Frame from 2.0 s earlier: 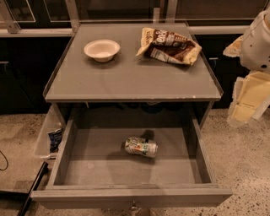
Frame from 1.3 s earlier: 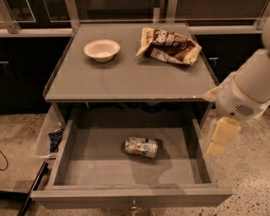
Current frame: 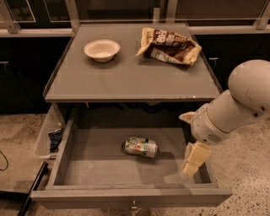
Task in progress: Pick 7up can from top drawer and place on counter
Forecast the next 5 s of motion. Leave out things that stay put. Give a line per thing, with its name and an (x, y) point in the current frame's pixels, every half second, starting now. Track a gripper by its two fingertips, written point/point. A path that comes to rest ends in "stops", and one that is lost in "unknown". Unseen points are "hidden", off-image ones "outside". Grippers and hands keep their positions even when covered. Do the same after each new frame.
white gripper with yellow fingers: (184, 176)/(180, 117) (171, 178)/(172, 122) (160, 177)/(165, 123) (153, 173)/(157, 120) (147, 169)/(150, 119) (144, 168)/(147, 121) (143, 170)/(146, 123) (139, 162)/(143, 129) (138, 153)/(140, 134) stops

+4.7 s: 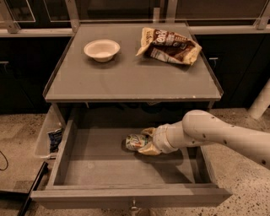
7up can: (142, 143) (141, 141) (141, 137) (145, 124) (153, 105) (153, 95) (154, 66) (154, 56) (154, 46) (156, 53) (157, 63)
white gripper with yellow fingers: (138, 151)/(141, 132) (138, 150)/(140, 131) (138, 146)/(140, 125) (143, 134)/(144, 111) (151, 116)/(151, 91) (150, 106)/(151, 81) (152, 77)/(153, 51) (151, 65)/(153, 42) (151, 54)/(154, 32) (152, 59)/(155, 41) (154, 68)/(157, 52)

